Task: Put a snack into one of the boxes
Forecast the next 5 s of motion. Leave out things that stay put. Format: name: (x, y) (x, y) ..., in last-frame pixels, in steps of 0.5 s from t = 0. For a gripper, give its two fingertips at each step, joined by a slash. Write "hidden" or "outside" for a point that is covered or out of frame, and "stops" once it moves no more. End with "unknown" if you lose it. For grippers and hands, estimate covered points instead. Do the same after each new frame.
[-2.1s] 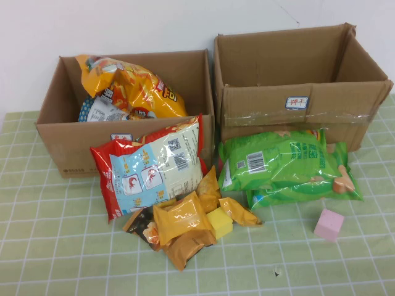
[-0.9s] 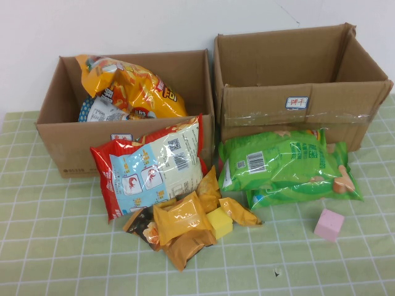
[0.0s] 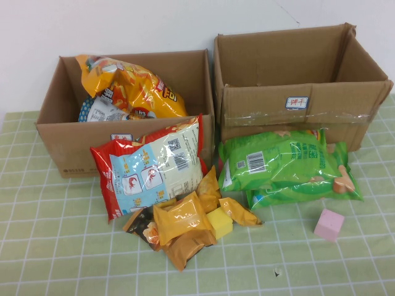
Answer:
red and blue shrimp chips bag: (150, 169) (150, 169) (150, 169) (150, 169) (150, 169) (150, 169) (151, 169) (160, 122) (159, 78) (151, 64) (159, 76)
robot's left gripper: outside outside outside outside (28, 248)/(28, 248) (72, 168)/(91, 171) (100, 163)/(132, 162) (133, 151)/(136, 151) outside (115, 45)/(132, 58) outside/(65, 7)

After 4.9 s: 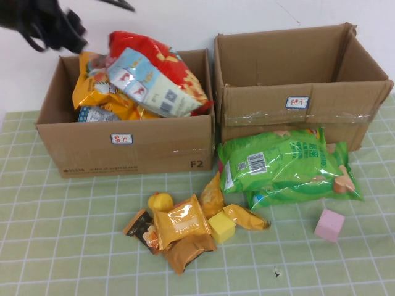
orange snack packet: (181, 223) (181, 223) (181, 226) (181, 229) (181, 232) (184, 235) (186, 233) (184, 230) (186, 191) (194, 62) hidden
robot's left gripper: (60, 10)/(80, 24) (12, 2)/(13, 2) outside outside outside stops
robot's right gripper: outside (374, 274)/(374, 274) (273, 229)/(278, 222) (155, 222)/(180, 195) (152, 234)/(174, 213) (165, 219)/(171, 210) (165, 238)/(180, 212) (173, 246)/(183, 225) (172, 217)/(178, 204) (227, 0)/outside (281, 5)/(301, 17)

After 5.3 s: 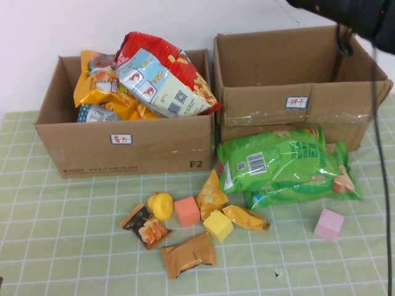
robot's left gripper: outside outside outside outside outside (88, 216)/(95, 216) (133, 202)/(154, 213) (132, 219)/(145, 227) (149, 213)/(149, 213) (150, 182)/(157, 187) (142, 213)/(171, 228)
robot's right gripper: outside (231, 137)/(244, 130) (181, 231)/(190, 213) (191, 289)/(203, 274) (284, 261)/(295, 244) (296, 251)/(313, 237) (348, 228)/(369, 214) (377, 230)/outside outside outside outside

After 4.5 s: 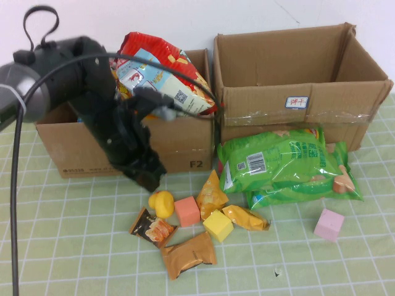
black and orange snack packet: (153, 228) (152, 231) (148, 234) (140, 233) hidden hidden hidden hidden hidden hidden hidden
robot's left gripper: (150, 182)/(157, 187) (142, 213)/(171, 228) (155, 226)/(171, 239) (155, 239)/(159, 242) (232, 34)/(237, 36) outside/(259, 8) outside outside (6, 60)/(7, 60) (5, 212)/(6, 212) (41, 279)/(42, 279)

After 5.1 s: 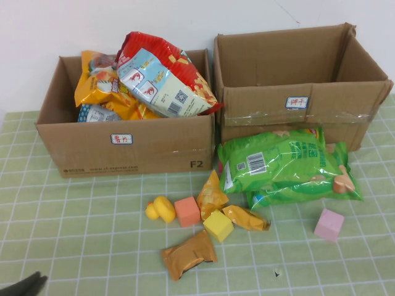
robot's left gripper: (38, 282)/(38, 282) outside outside outside outside outside outside outside stops

